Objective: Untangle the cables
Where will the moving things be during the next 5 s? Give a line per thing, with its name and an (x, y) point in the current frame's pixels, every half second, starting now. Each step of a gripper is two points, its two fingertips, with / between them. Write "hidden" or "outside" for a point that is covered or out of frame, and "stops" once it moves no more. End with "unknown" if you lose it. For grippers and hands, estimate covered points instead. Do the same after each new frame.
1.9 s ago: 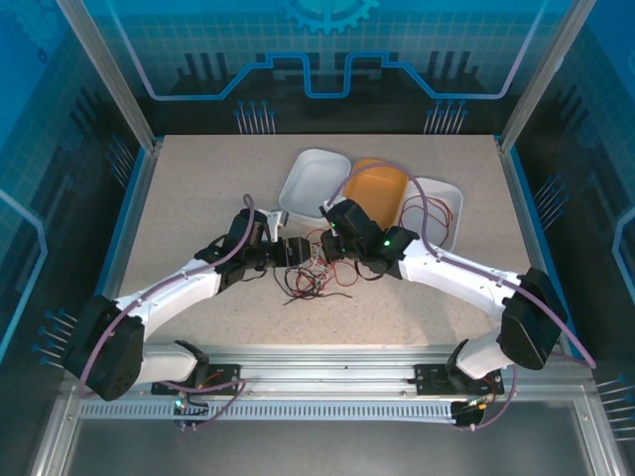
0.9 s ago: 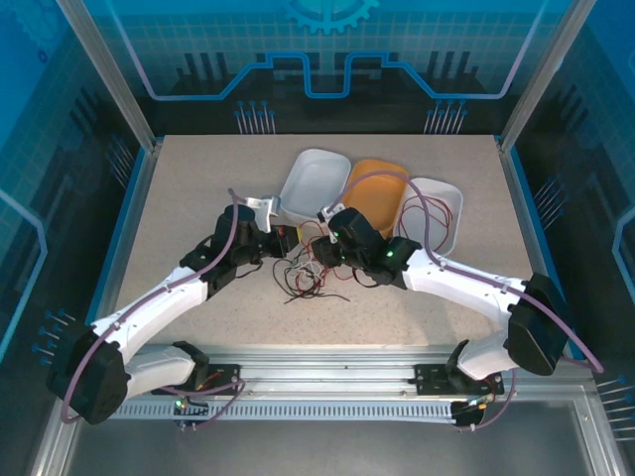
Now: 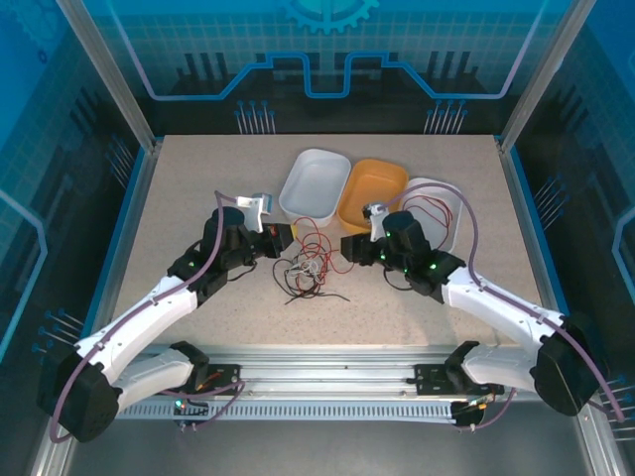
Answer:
red cable: (314, 246) (314, 246) (313, 247) (314, 237) (315, 226) (322, 215) (324, 213) (347, 209) (429, 215) (429, 219) (428, 223)
red cable: (326, 262) (326, 262) (326, 262) (326, 260) (326, 257) (331, 252) (330, 250) (323, 246) stops
black cable bundle: (302, 278) (302, 278) (302, 278) (302, 277) (303, 275) (306, 272) stops
robot's left gripper: (294, 229)/(294, 229) (295, 231)/(295, 231) (294, 232)/(294, 232) (275, 245)/(286, 244) (276, 251)/(295, 250) (287, 251)/(307, 249) (311, 251)/(317, 252) (307, 254)/(307, 254) stops
robot's right gripper: (342, 241)/(354, 238) (325, 237)/(336, 233) (321, 245)/(325, 244) (316, 226)/(316, 226) (316, 208)/(316, 208) (331, 191)/(331, 191) (333, 191)/(334, 191) (386, 185)/(387, 185) (455, 183)/(455, 183) (459, 184)/(459, 184) (461, 197)/(462, 197)

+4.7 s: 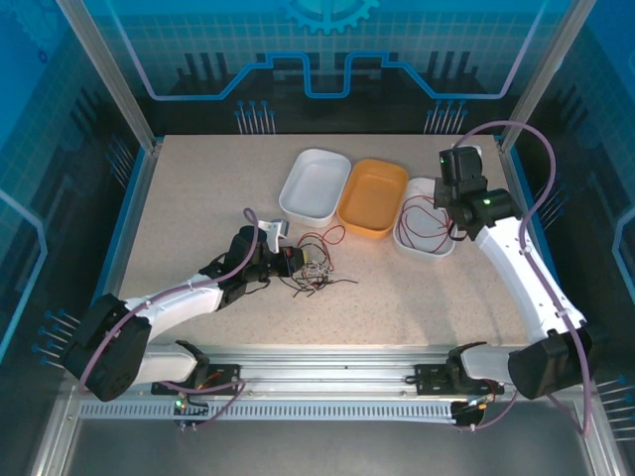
red cable: (322, 246) (322, 246) (322, 246) (322, 246) (322, 246) (322, 246) (322, 246) (323, 246) (329, 240) (340, 229) (360, 219)
robot's left gripper: (305, 256)/(305, 256) (305, 256)/(305, 256) (305, 256)/(305, 256) (305, 256)/(305, 256) (304, 256)/(304, 256) (305, 254)/(305, 254) (305, 255)/(305, 255) (305, 255)/(306, 255) (288, 247)/(313, 250) (270, 249)/(298, 247) (269, 251)/(297, 248)
robot's right gripper: (458, 189)/(459, 189) (457, 198)/(457, 198) (439, 209)/(443, 209) (426, 210)/(440, 210) (394, 214)/(409, 213) (346, 233)/(360, 234) (333, 241)/(345, 243) (336, 237)/(336, 237) (343, 225)/(343, 225) (351, 214)/(351, 214) (377, 200)/(377, 200)

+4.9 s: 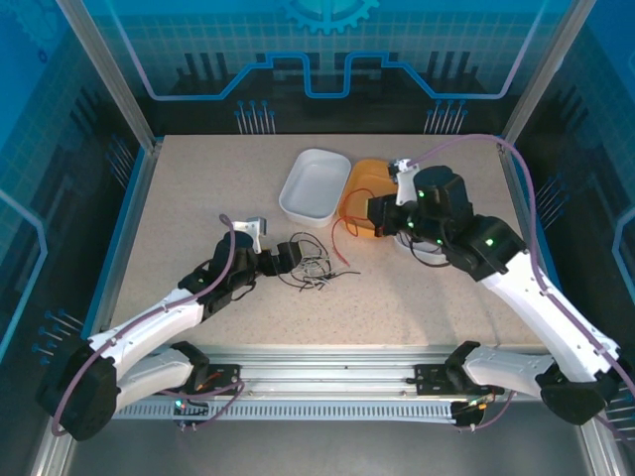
red cable: (353, 221) (388, 208) (416, 194) (426, 190) (425, 198) (425, 211) stops
robot's right gripper: (369, 204)/(369, 204) (408, 187)/(408, 187) (444, 167)/(444, 167) (448, 156)/(448, 156) (442, 159)/(442, 159) (441, 183)/(441, 183) (441, 191)/(441, 191) (445, 199)/(446, 199) (439, 214)/(452, 214) (448, 202)/(466, 204) (404, 203)/(419, 202)

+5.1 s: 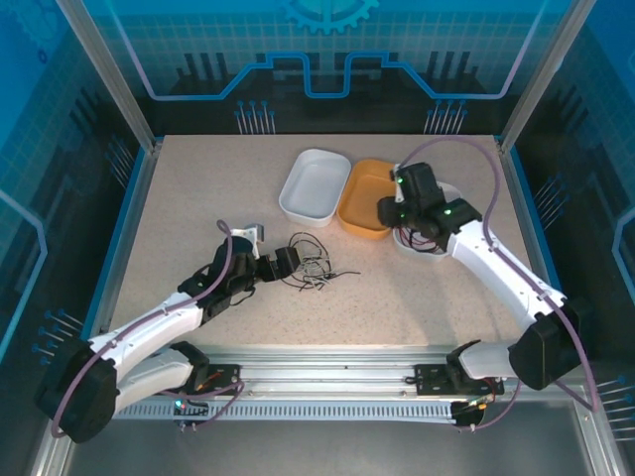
white cable: (313, 267) (313, 267) (313, 267) (313, 267) (313, 267) (313, 261) (311, 253) (307, 257) (303, 261) stops
robot's left gripper: (268, 260)/(296, 255) (257, 270)/(285, 256) (251, 270)/(277, 255) (247, 272)/(273, 257) (246, 272)/(272, 257) (246, 272)/(272, 256) (259, 265)/(282, 251) (272, 249)/(287, 241) (278, 246)/(285, 242) (261, 259)/(274, 249) (232, 277)/(254, 256)
robot's right gripper: (384, 209)/(398, 208) (324, 245)/(335, 241) (305, 261)/(316, 256) (308, 270)/(321, 260) (309, 263)/(318, 256) (311, 247)/(311, 247) (305, 226)/(305, 226) (305, 238)/(305, 238) (295, 248)/(298, 247) (304, 249)/(311, 247) (283, 240)/(292, 235)

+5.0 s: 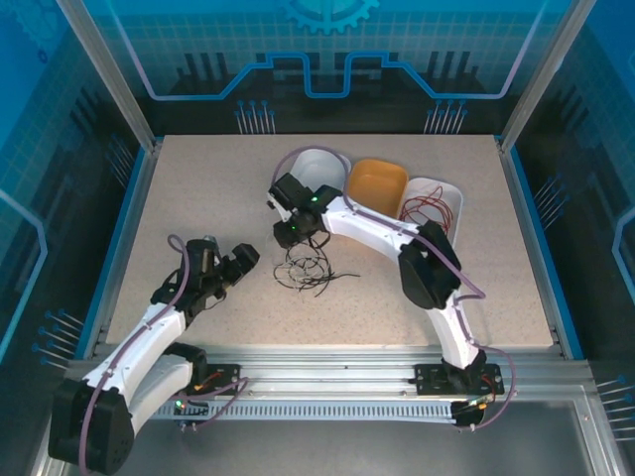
white cable: (299, 261) (299, 261) (292, 253) (283, 232) (285, 206) (303, 184) (321, 165) (355, 146) (370, 152) (372, 166) (374, 181)
black cable bundle: (308, 267) (308, 267) (304, 266) (292, 261) (285, 258) stops
short white cable: (306, 279) (306, 279) (300, 275) (286, 267) (279, 257) (296, 261) (316, 270) stops
robot's left gripper: (232, 277)/(254, 256) (230, 279)/(252, 257) (229, 279)/(252, 258) (230, 278)/(252, 257) (231, 276)/(253, 255) (234, 274)/(255, 254) (241, 267)/(261, 248) stops
robot's right gripper: (284, 240)/(292, 235) (274, 244)/(284, 236) (272, 226)/(272, 226) (270, 177)/(270, 177) (283, 163)/(283, 163) (309, 131)/(309, 131) (333, 111)/(333, 111) (367, 97)/(367, 97) (377, 109)/(377, 109) (386, 118)/(386, 118) (381, 143)/(381, 143)

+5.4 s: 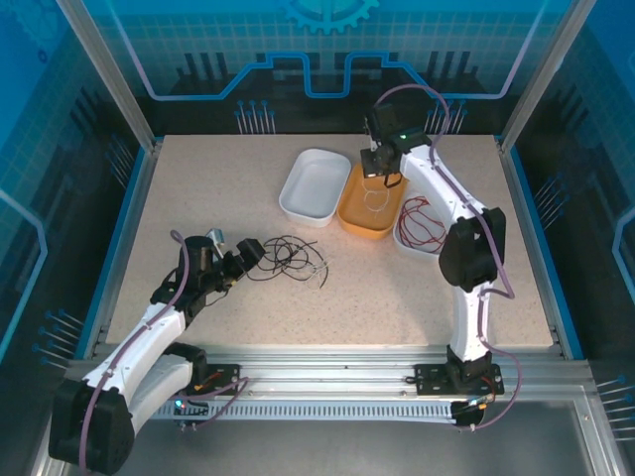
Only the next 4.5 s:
short white cable: (316, 270) (316, 270) (316, 270) (316, 270) (316, 270) (316, 272) (316, 274) (316, 274) (316, 271) (302, 263)
robot's left gripper: (241, 268)/(261, 249) (241, 269)/(261, 250) (241, 269)/(261, 250) (241, 270)/(262, 251) (244, 270)/(265, 251) (245, 269)/(265, 251) (245, 269)/(265, 251) (246, 270)/(266, 252) (248, 271)/(268, 252) (258, 275)/(279, 258)
robot's right gripper: (376, 167)/(376, 167) (372, 182)/(379, 181) (368, 189)/(376, 187) (328, 238)/(336, 236) (316, 270)/(333, 266) (313, 274)/(330, 272) (314, 275)/(330, 272) (314, 274)/(321, 273) (317, 264)/(317, 264) (310, 248)/(310, 248)

